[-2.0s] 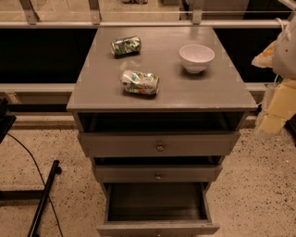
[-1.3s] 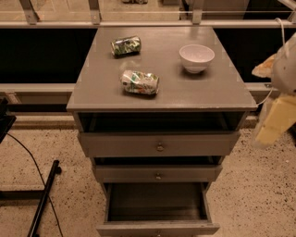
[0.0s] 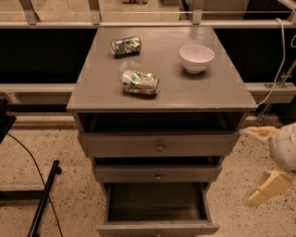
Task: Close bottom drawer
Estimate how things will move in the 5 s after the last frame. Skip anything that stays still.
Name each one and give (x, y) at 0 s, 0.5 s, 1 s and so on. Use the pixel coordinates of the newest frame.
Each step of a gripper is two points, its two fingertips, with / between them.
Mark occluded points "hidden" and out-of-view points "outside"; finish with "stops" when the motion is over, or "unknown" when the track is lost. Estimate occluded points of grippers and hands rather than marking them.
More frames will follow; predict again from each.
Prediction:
robot gripper with yellow fingers: (242, 131)/(247, 203) (207, 152)/(205, 218) (191, 162)/(189, 226) (185, 170)/(186, 229) (179, 183)/(186, 235) (177, 187)/(189, 235) (176, 192)/(191, 235) (170, 199)/(182, 235) (165, 206)/(173, 235) (161, 211)/(167, 235) (164, 211)/(169, 235)

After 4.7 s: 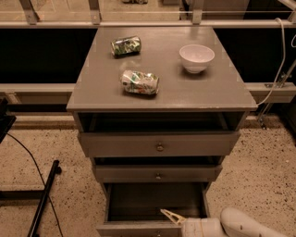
gray wooden drawer with round knob: (158, 209) (158, 209) (158, 209) (158, 209) (158, 209) (158, 209) (158, 209) (158, 209) (158, 208) (158, 205) (157, 200)
robot gripper with yellow fingers: (161, 211)/(167, 235) (165, 212)/(170, 235) (169, 211)/(173, 235) (169, 215)/(171, 235) (168, 223)/(170, 235) (168, 233)/(169, 235) (169, 235)/(169, 235) (170, 234)/(170, 235) (171, 231)/(171, 233) (171, 226)/(171, 228) (171, 221)/(171, 223)

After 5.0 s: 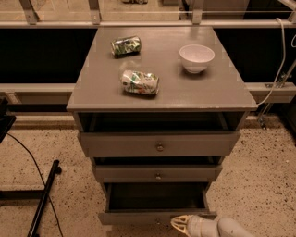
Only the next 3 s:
gray wooden drawer with round knob: (157, 200) (157, 200) (157, 197) (157, 193) (157, 188) (156, 185) (156, 183)
robot gripper with yellow fingers: (171, 221)/(171, 223) (168, 219)/(168, 221) (166, 215)/(166, 217) (166, 210)/(166, 212) (167, 205)/(167, 207) (169, 200)/(169, 201) (171, 197)/(171, 199)

